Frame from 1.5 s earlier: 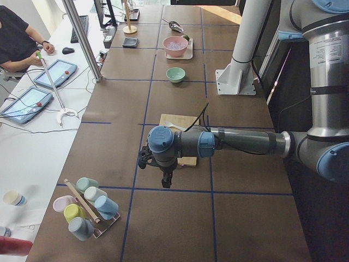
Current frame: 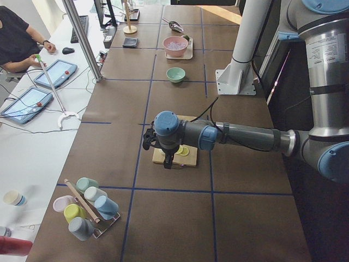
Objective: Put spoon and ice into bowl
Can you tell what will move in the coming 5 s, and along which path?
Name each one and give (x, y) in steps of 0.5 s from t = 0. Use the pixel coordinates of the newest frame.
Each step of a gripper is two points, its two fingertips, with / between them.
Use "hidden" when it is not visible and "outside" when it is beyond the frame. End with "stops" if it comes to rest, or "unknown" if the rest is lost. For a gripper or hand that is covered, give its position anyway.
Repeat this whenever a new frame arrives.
white plastic spoon: hidden hidden (177, 127) (177, 127) (177, 127) (177, 127) (175, 117) (173, 97) (173, 81) (176, 71) (179, 73)
robot's left gripper: (170, 164)/(174, 146) (168, 135)/(172, 120) (170, 129)/(176, 119) (172, 131)/(178, 122) (175, 129)/(177, 125) (175, 128)/(176, 127) (175, 125)/(176, 123) (172, 99)/(172, 97) (171, 79)/(171, 77) (175, 73)/(175, 71) (176, 73)/(176, 70)

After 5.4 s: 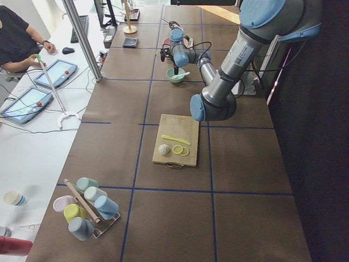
clear ice cube: hidden hidden (172, 45) (172, 45) (172, 45) (172, 45) (172, 44) (172, 44) (174, 46) (177, 53) (176, 61)
robot's left gripper: (177, 74)/(177, 65) (177, 78)/(177, 67) (171, 92)/(172, 81) (170, 116)/(172, 103) (171, 128)/(173, 114) stops
robot's right gripper: (180, 6)/(178, 3) (176, 12)/(175, 9) (169, 26)/(171, 23) (167, 36)/(172, 33) (172, 43)/(178, 38) (174, 47)/(178, 42) (173, 47)/(177, 44) (173, 46)/(175, 44) (174, 45)/(175, 44) (180, 58)/(181, 57) (178, 70)/(180, 69)

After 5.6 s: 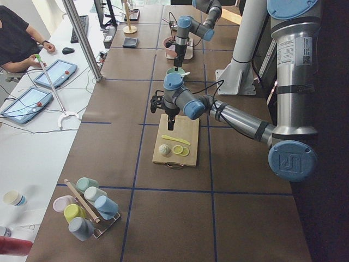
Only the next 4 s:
clear ice cube: (176, 70) (175, 74) (175, 77) stops
robot's left gripper: (171, 130)/(173, 116) (171, 135)/(173, 121) (165, 152)/(170, 137) (160, 173)/(165, 156) (161, 176)/(163, 157) (165, 182)/(167, 162) (165, 183)/(166, 164) (165, 184)/(167, 164) (167, 186)/(168, 166)
robot's right gripper: (177, 71)/(180, 67) (173, 53)/(177, 49) (174, 34)/(177, 30) (174, 20)/(174, 16) (175, 12)/(174, 7) (176, 8)/(175, 4) (177, 8)/(176, 4) (181, 8)/(179, 4) (182, 8)/(181, 4)

